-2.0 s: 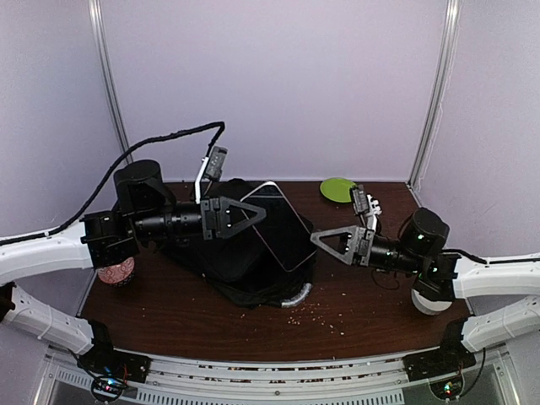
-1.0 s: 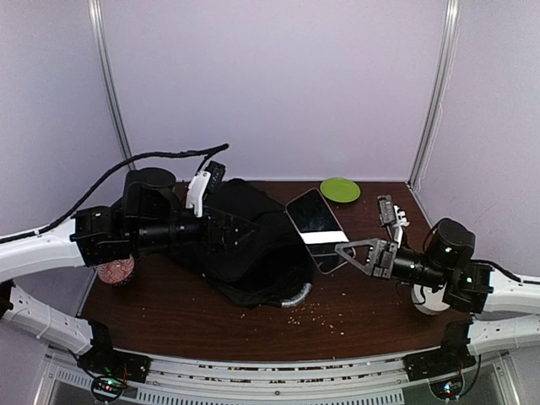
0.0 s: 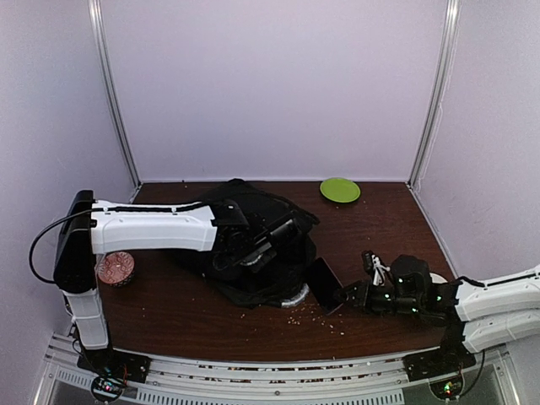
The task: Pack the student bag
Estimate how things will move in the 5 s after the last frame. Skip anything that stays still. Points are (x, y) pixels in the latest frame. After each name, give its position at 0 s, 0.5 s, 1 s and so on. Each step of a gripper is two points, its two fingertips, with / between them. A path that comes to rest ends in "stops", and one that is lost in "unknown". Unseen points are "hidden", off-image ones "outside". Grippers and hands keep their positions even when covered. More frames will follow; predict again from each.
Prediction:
black smartphone: (324, 286) (298, 273) (291, 268) hidden hidden hidden hidden hidden hidden hidden hidden
black backpack: (242, 243) (243, 243) (251, 250) (253, 251) (256, 253) (258, 254) (261, 254) stops
left gripper: (275, 270)/(282, 263) (285, 255)/(289, 252) (293, 252)/(296, 250) (298, 252)/(300, 250) (299, 252)/(302, 250) (324, 251)/(323, 238) (276, 249)/(275, 239) (255, 249)/(254, 240) (251, 251)/(251, 241) (238, 252)/(238, 242) (221, 258)/(221, 250)
right gripper: (333, 295)/(334, 293) (309, 283)/(310, 280) (305, 279)/(305, 277) (281, 275)/(282, 273) (292, 274)/(296, 264) (325, 272)/(329, 262) (330, 260)/(334, 251) (335, 266)/(339, 258) (341, 272)/(345, 267) (340, 284)/(343, 279) (329, 273)/(331, 269)

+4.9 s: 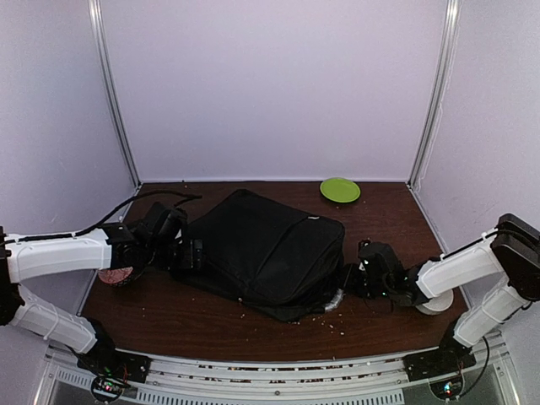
black backpack: (264, 254) (261, 247) (261, 246) (261, 246) (261, 246) (262, 244) (270, 242) (270, 243) (270, 245) (269, 249) (269, 251)
left gripper: (221, 258)/(221, 250) (223, 260)/(223, 255) (214, 260)/(214, 254) (209, 253)/(209, 246) (217, 274)/(219, 266) (222, 284)/(230, 275) (238, 294)/(246, 284) (243, 292)/(248, 286) (239, 285)/(242, 282) (236, 281)/(239, 279) (243, 275)/(246, 272)
right gripper: (330, 278)/(332, 273) (326, 243)/(327, 240) (327, 238)/(328, 232) (331, 274)/(332, 266) (300, 274)/(305, 267) (308, 256)/(311, 252) (325, 248)/(328, 243) (328, 259)/(332, 252) (326, 271)/(330, 264) (313, 278)/(317, 272) (297, 281)/(302, 275)

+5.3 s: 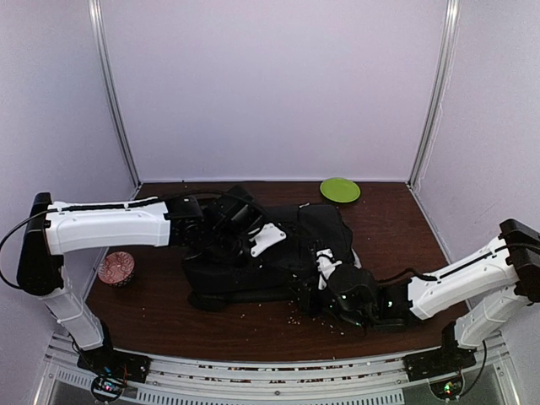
black backpack: (268, 251) (268, 251) (268, 251) (269, 253) (269, 255) (268, 256) (260, 255) (247, 253) stops
left gripper: (247, 272)/(250, 269) (247, 272)/(250, 269) (247, 272)/(250, 269) (250, 277)/(253, 275) (253, 282)/(256, 280) (249, 286)/(252, 284) (234, 291)/(237, 289) (217, 298)/(222, 294) (236, 318)/(249, 305) (270, 318)/(281, 309) (281, 306)/(286, 302)
right gripper: (289, 283)/(294, 277) (293, 281)/(295, 278) (294, 280)/(296, 278) (315, 286)/(316, 284) (333, 291)/(335, 288) (337, 292)/(339, 289) (328, 287)/(331, 283) (317, 275)/(320, 268) (320, 265)/(325, 260) (323, 275)/(327, 270) (321, 270)/(325, 266)

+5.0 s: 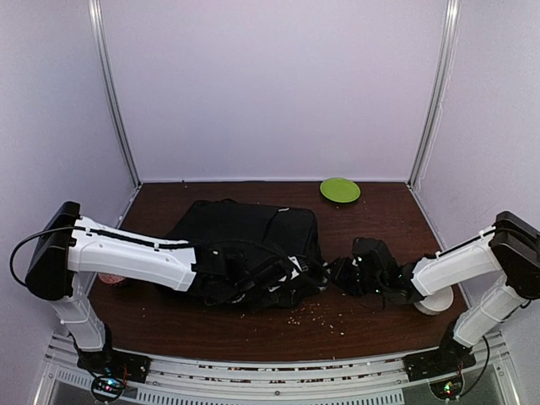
left gripper: (281, 306)/(286, 302) (281, 307)/(284, 305) (276, 307)/(279, 305) (273, 307)/(275, 305) (271, 308)/(273, 305) (270, 307)/(273, 305) (269, 307)/(272, 304) (267, 306)/(270, 304) (272, 305)/(274, 302) (279, 303)/(281, 301) (280, 303)/(283, 300)
right gripper: (321, 270)/(325, 266) (318, 270)/(321, 266) (309, 259)/(311, 255) (307, 257)/(310, 253) (328, 247)/(332, 244) (314, 248)/(317, 245) (316, 262)/(319, 258) (321, 271)/(324, 268) (308, 291)/(311, 286) (293, 305)/(297, 299) (295, 300)/(298, 296)

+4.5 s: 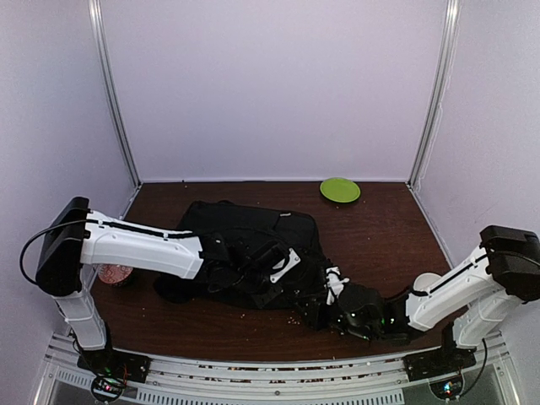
black backpack: (244, 256) (244, 256) (245, 256) (245, 257) (247, 258) (248, 260) (250, 263) (251, 266) (251, 268) (251, 268) (260, 257)
left gripper: (279, 303)/(282, 300) (280, 303)/(283, 300) (281, 303)/(283, 300) (281, 303)/(284, 301) (282, 306)/(285, 303) (278, 312)/(281, 310) (270, 320)/(273, 317) (262, 327)/(265, 324) (255, 340)/(265, 330) (247, 311)/(248, 299) (241, 277)/(241, 267)
right gripper: (292, 304)/(296, 298) (295, 300)/(298, 296) (298, 296)/(301, 294) (302, 296)/(304, 293) (318, 294)/(321, 292) (323, 292)/(326, 290) (329, 287)/(331, 284) (333, 282)/(335, 279) (335, 282)/(338, 278) (329, 241)/(333, 236) (321, 247)/(324, 241)

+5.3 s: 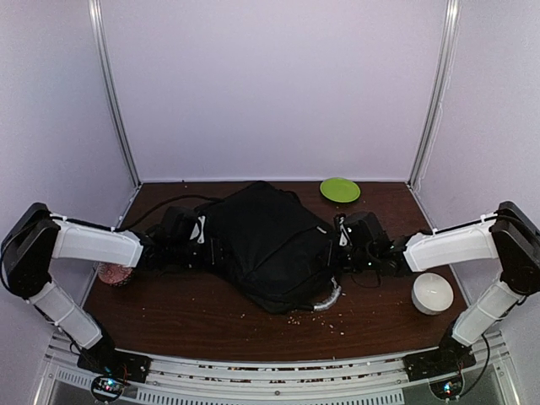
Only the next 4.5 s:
black backpack: (267, 247) (275, 240) (277, 240) (269, 242) (252, 245) (251, 245) (251, 245) (251, 235) stops
left gripper: (237, 255)/(237, 246) (240, 238)/(240, 230) (247, 262)/(245, 251) (253, 288)/(251, 278) (248, 289)/(247, 281) (235, 296)/(237, 288) (232, 294)/(234, 289) (234, 268)/(235, 265) (242, 261)/(243, 258) (246, 256)/(247, 253)
right gripper: (316, 257)/(317, 250) (307, 248)/(310, 241) (334, 223)/(338, 217) (319, 250)/(321, 245) (289, 272)/(291, 266) (296, 295)/(299, 289) (257, 305)/(262, 299) (253, 297)/(257, 292) (252, 284)/(256, 279) (253, 283)/(256, 278)

